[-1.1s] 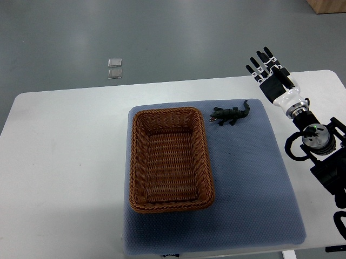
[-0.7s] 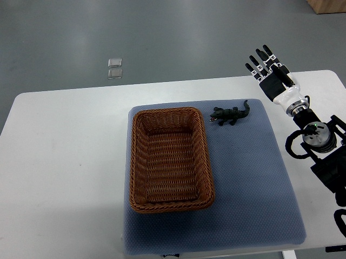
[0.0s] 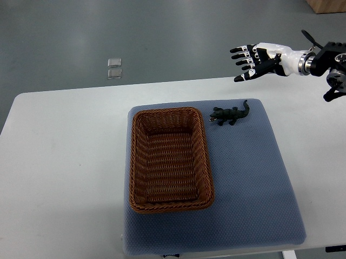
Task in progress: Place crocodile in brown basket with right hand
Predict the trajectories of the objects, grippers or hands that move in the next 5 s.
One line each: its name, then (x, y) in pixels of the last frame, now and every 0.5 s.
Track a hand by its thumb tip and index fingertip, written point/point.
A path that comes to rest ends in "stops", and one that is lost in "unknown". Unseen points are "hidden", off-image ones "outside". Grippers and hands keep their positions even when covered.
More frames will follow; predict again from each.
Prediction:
dark green toy crocodile: (230, 114) (230, 114) (230, 114) (230, 114) (230, 114) (227, 112) (227, 102) (232, 84) (199, 95) (161, 129) (158, 146)
black and white robot hand: (235, 80)/(231, 51) (235, 100)/(212, 76) (233, 115)/(212, 93) (235, 118)/(218, 99) (238, 121)/(224, 105) (236, 121)/(225, 108) (238, 110)/(227, 97) (245, 92)/(232, 78) (216, 102)/(198, 88) (179, 134)/(159, 121) (176, 149)/(154, 133)

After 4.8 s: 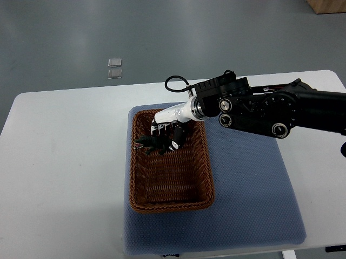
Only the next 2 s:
dark green toy crocodile: (156, 143) (162, 151) (165, 154) stops
black and white robot hand: (173, 148)/(154, 135) (180, 151)/(155, 131) (204, 125)/(181, 102) (240, 81)/(223, 58) (268, 45)/(257, 23)

